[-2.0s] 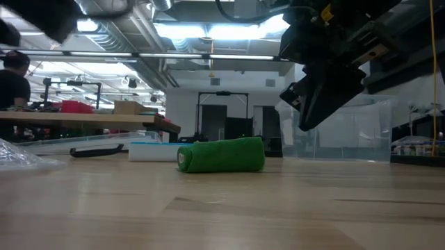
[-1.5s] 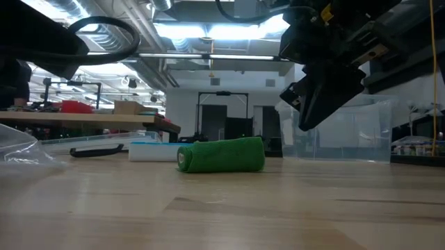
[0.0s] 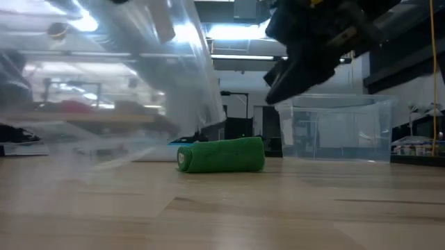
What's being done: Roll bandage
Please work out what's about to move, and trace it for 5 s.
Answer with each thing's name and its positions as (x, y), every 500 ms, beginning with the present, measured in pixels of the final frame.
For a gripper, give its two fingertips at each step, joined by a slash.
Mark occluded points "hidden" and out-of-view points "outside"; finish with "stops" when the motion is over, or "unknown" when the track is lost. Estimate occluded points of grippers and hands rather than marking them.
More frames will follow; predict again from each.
clear plastic zip bag: (97, 87) (95, 65) (91, 39) (78, 21) (70, 14) (70, 14) (71, 14) (73, 14) (81, 14) (150, 78) (205, 106)
robot's right gripper: (274, 101)/(270, 104) (268, 61)/(262, 66) (252, 15)/(246, 21) (240, 15)/(234, 25) outside outside/(210, 11) outside outside outside (215, 27)/(214, 27) (246, 90)/(246, 90)

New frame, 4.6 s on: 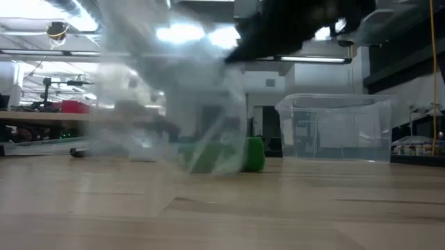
clear plastic zip bag: (167, 94) (215, 109) (263, 124) (280, 128) (297, 133) (263, 121) (233, 110) (226, 108) (224, 107) (228, 108) (231, 109)
robot's left gripper: outside outside (215, 35)/(219, 39) (200, 76)/(201, 78) (181, 96)/(181, 97) (236, 75)/(236, 74) (244, 64)/(245, 60) (240, 69)/(243, 67) (238, 74)/(239, 73) (236, 77)/(237, 77) (224, 85)/(224, 85)
robot's right gripper: (226, 60)/(226, 60) (245, 84)/(245, 84) (277, 95)/(277, 95) (295, 113)/(295, 113) (312, 117)/(312, 117) (288, 103)/(288, 103) (250, 81)/(250, 81) (249, 79)/(249, 79) (249, 80)/(249, 80) (254, 84)/(254, 84) (259, 85)/(259, 85)

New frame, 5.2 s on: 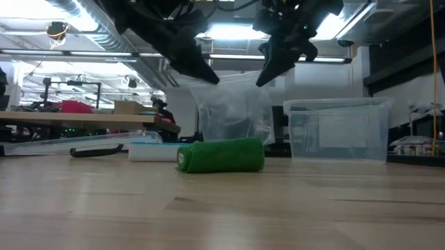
robot's left gripper: (216, 84)/(217, 84) (200, 93)/(200, 93) (203, 90)/(204, 89) (217, 72)/(221, 70) (216, 75)/(219, 72) (216, 76)/(219, 72) (221, 68)/(225, 64) (216, 75)/(219, 72) (218, 72)/(222, 68) (216, 75)/(220, 72) (206, 87)/(208, 84)
robot's right gripper: (261, 86)/(261, 86) (262, 87)/(262, 87) (263, 87)/(263, 87) (260, 86)/(260, 86) (253, 80)/(253, 80) stops

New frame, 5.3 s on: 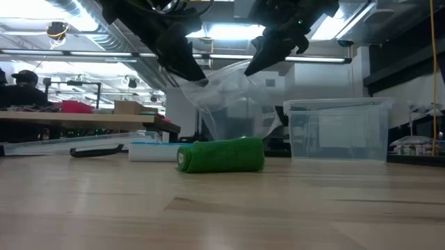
clear plastic zip bag: (231, 103) (225, 102) (227, 92) (237, 77) (236, 77) (224, 77) (216, 81) (216, 92) (213, 92) stops
robot's left gripper: (206, 86)/(207, 85) (205, 86)/(205, 86) (201, 83)/(201, 83) (216, 64)/(216, 64) (220, 58)/(220, 58) (223, 49)/(223, 49) (225, 42)/(225, 42) (223, 61)/(223, 61) (215, 62)/(215, 62) (199, 66)/(199, 66) (197, 68)/(197, 68)
robot's right gripper: (247, 74)/(247, 74) (240, 69)/(240, 69) (231, 42)/(231, 42) (225, 35)/(225, 35) (224, 45)/(224, 45) (230, 53)/(230, 53) (232, 69)/(232, 70) (225, 62)/(225, 63) (226, 67)/(226, 68) (232, 63)/(229, 67) (247, 71)/(236, 70)

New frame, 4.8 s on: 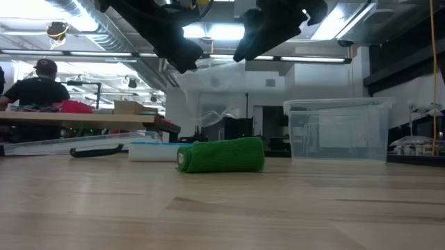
clear plastic zip bag: (211, 91) (211, 91) (208, 98) (204, 102) (198, 107) (191, 110) (187, 109) (188, 106) (187, 103) (178, 100) (157, 95)
green bandage roll: (221, 156) (221, 156) (221, 156) (221, 153) (228, 136) (232, 109) (224, 80) (212, 62) (210, 69) (213, 77) (214, 81)
robot's left gripper: (196, 69)/(196, 69) (196, 68)/(196, 68) (189, 76)/(189, 76) (186, 78)/(186, 78) (182, 81)/(182, 81) (170, 88)/(170, 88) (170, 85)/(170, 85) (173, 82)/(173, 82) (179, 77)/(179, 77) (181, 74)/(181, 74) (183, 70)/(183, 70)
robot's right gripper: (247, 60)/(237, 62) (258, 115)/(244, 109) (255, 128)/(241, 122) (257, 159)/(241, 151) (263, 155)/(253, 150) (268, 116)/(264, 114) (250, 88)/(248, 85) (232, 71)/(232, 69) (231, 80)/(231, 79) (235, 86)/(235, 85) (234, 89)/(235, 89)

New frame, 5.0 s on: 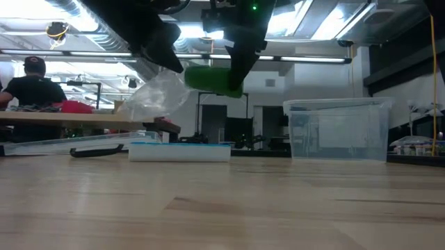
clear plastic zip bag: (157, 95) (169, 80) (166, 82) (163, 64) (170, 50) (172, 49) (186, 40) (195, 38) (223, 38) (228, 28) (234, 26)
green bandage roll: (214, 81) (209, 80) (207, 76) (191, 57) (189, 41) (193, 40) (197, 22) (203, 23) (220, 48) (227, 32) (233, 28)
robot's left gripper: (183, 70)/(183, 70) (192, 65)/(192, 65) (196, 69)/(196, 69) (206, 60)/(206, 60) (216, 46)/(216, 46) (218, 42)/(218, 42) (230, 17)/(230, 17) (231, 14)/(231, 14) outside outside outside
robot's right gripper: (234, 89)/(235, 89) (226, 88)/(227, 87) (226, 88)/(228, 88) (207, 59)/(209, 61) (202, 50)/(206, 55) (203, 45)/(206, 51) (207, 10)/(209, 23) outside/(217, 7) outside outside outside

